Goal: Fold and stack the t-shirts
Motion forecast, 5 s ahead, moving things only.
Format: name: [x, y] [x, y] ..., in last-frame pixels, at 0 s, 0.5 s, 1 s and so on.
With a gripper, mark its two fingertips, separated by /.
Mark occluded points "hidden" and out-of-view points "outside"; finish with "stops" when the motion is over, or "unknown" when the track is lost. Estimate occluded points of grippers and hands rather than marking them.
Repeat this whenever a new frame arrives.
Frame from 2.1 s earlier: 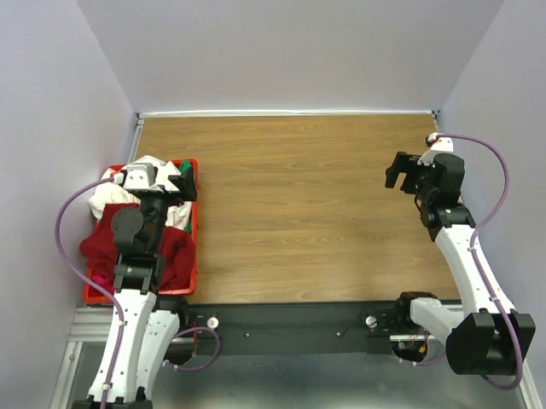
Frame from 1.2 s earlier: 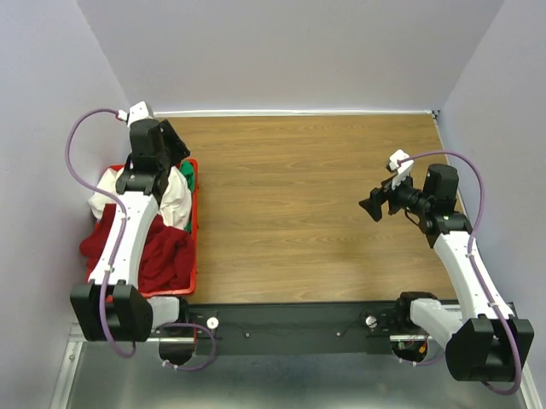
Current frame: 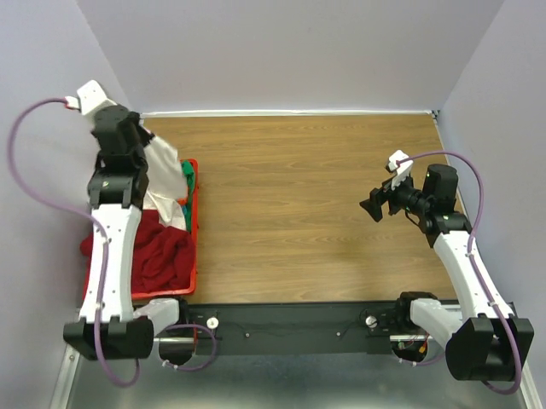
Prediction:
white t-shirt: [154, 181] [165, 136] [231, 150] [296, 163] [328, 199] [326, 225] [312, 232] [312, 232] [312, 232] [316, 227] [328, 213]
robot's left gripper: [133, 124]/[133, 124] [144, 45]/[144, 45] [215, 17]/[215, 17] [334, 63]/[334, 63] [346, 88]/[346, 88] [236, 179]/[259, 174] [270, 175]/[290, 183] [264, 220]/[278, 225] [260, 224]/[273, 228] [266, 217]/[266, 217] [275, 186]/[275, 186]
robot's right gripper: [361, 202]/[381, 184] [361, 203]/[381, 185] [363, 203]/[383, 186] [369, 201]/[392, 187] [378, 200]/[403, 188] [378, 201]/[402, 189] [354, 227]/[364, 205] [346, 229]/[351, 210] [345, 220]/[349, 205] [345, 211]/[345, 211] [362, 164]/[362, 164]

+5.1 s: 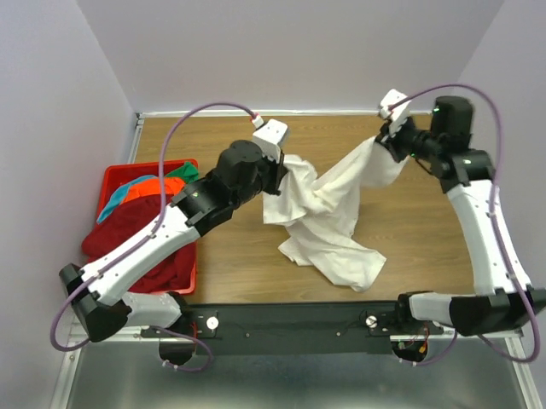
white t-shirt: [331, 210] [367, 169] [379, 179] [390, 155] [402, 123] [326, 207] [318, 220] stops
robot's left gripper: [287, 170]/[287, 170] [315, 122]/[315, 122] [319, 182]/[319, 182] [278, 95]/[278, 95] [346, 60]/[346, 60] [244, 179]/[258, 181] [236, 160]/[254, 165] [247, 181]/[266, 183] [229, 191]/[248, 186] [226, 185]/[242, 179] [240, 184]/[240, 184]
robot's right gripper: [376, 137]/[376, 137] [507, 70]/[507, 70] [460, 38]/[460, 38] [418, 53]/[418, 53] [476, 56]/[476, 56] [336, 243]/[334, 214] [341, 199]/[353, 184] [344, 173]/[358, 165] [347, 177]/[356, 172] [352, 178]/[352, 178] [352, 178]/[352, 178]

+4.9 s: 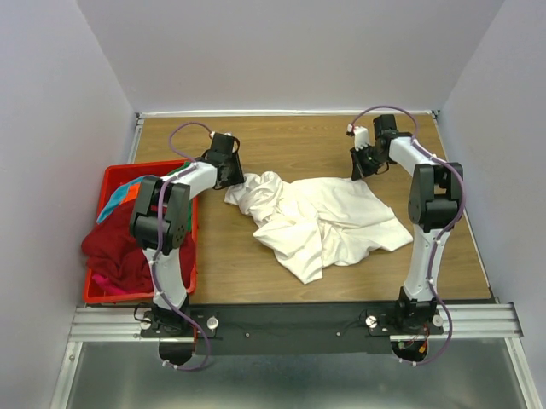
white t-shirt: [318, 220] [329, 208] [369, 175] [368, 192] [366, 195] stops
robot's left gripper: [236, 182]/[242, 181] [239, 141]/[239, 141] [196, 66]/[196, 66] [277, 148]/[289, 153] [308, 179]/[321, 186] [303, 195]/[313, 200] [309, 199]/[309, 199] [300, 181]/[320, 184] [310, 199]/[310, 199] [294, 163]/[294, 163] [279, 149]/[293, 150]
robot's right gripper: [352, 179]/[352, 179] [359, 152]/[359, 152] [413, 86]/[413, 86] [416, 123]/[416, 123] [410, 144]/[410, 144] [404, 152]/[404, 152] [401, 161]/[401, 161] [400, 164]/[400, 164] [399, 167]/[399, 167] [399, 165]/[399, 165] [396, 151]/[396, 151]

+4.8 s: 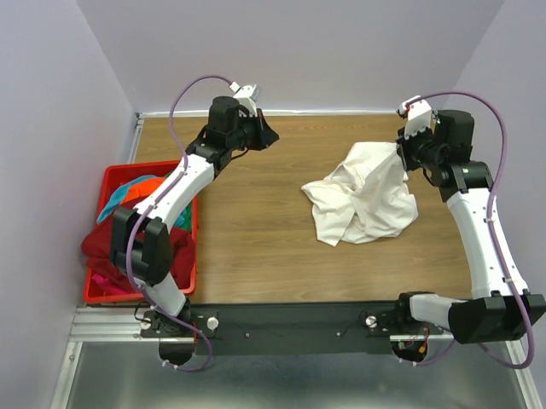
white t-shirt: [365, 196] [365, 196] [365, 196] [362, 194] [330, 89] [302, 169] [306, 205] [309, 231] stops
robot's left gripper: [278, 136]/[278, 136] [295, 183]/[309, 185] [304, 187]/[314, 188] [301, 171]/[301, 171] [230, 39]/[230, 39] [222, 187]/[229, 187] [226, 179]/[245, 178] [282, 140]/[298, 147] [273, 148]/[288, 157] stops
robot's right gripper: [398, 151]/[398, 151] [392, 161]/[392, 161] [391, 166]/[391, 166] [390, 154]/[390, 154] [456, 60]/[456, 60] [444, 186]/[444, 186] [379, 196]/[399, 187] [361, 190]/[374, 187] [360, 202]/[373, 197] stops

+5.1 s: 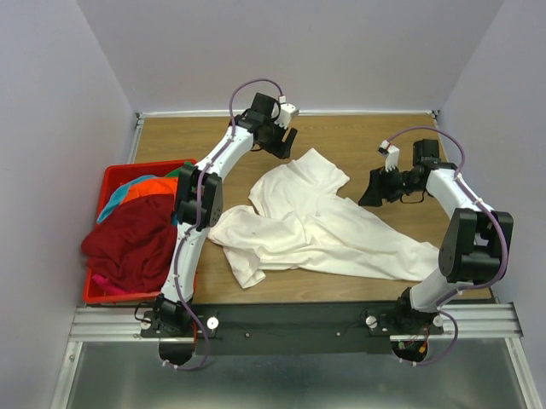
white t-shirt: [309, 231] [309, 231] [309, 231] [309, 231] [309, 231] [306, 230] [298, 229] [291, 228] stops
robot's left gripper: [273, 147]/[288, 156] [274, 150]/[288, 159] [275, 151]/[289, 160] [274, 155]/[288, 164] [275, 156]/[289, 165] [282, 162]/[294, 169] [277, 178]/[277, 178] [239, 191]/[244, 191] [221, 162]/[234, 164] [215, 166]/[228, 169] [215, 165]/[228, 168]
robot's right gripper: [359, 203]/[371, 197] [359, 203]/[371, 197] [359, 203]/[371, 197] [359, 203]/[371, 198] [359, 203]/[370, 198] [358, 203]/[370, 198] [359, 203]/[370, 198] [363, 205]/[376, 199] [359, 202]/[371, 195] [356, 213]/[357, 213] [356, 212]/[366, 201]

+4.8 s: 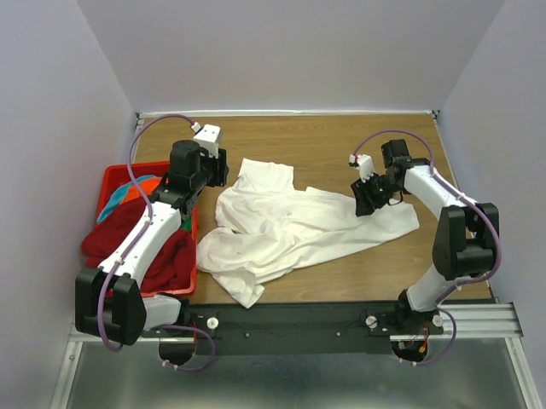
robot's left gripper: [215, 165]/[228, 168] [215, 165]/[228, 168] [215, 165]/[228, 168] [216, 165]/[229, 168] [218, 166]/[231, 170] [218, 167]/[231, 170] [219, 167]/[231, 170] [220, 167]/[232, 171] [260, 153]/[269, 157] [281, 158]/[290, 162] [277, 165]/[285, 169]
robot's right gripper: [356, 214]/[364, 207] [356, 208]/[361, 202] [337, 245]/[337, 245] [356, 233]/[360, 220] [340, 221]/[338, 208] [329, 225]/[326, 216] [333, 210]/[333, 210] [382, 184]/[382, 184] [398, 186]/[398, 186] [397, 185]/[397, 185] [394, 185]/[394, 185]

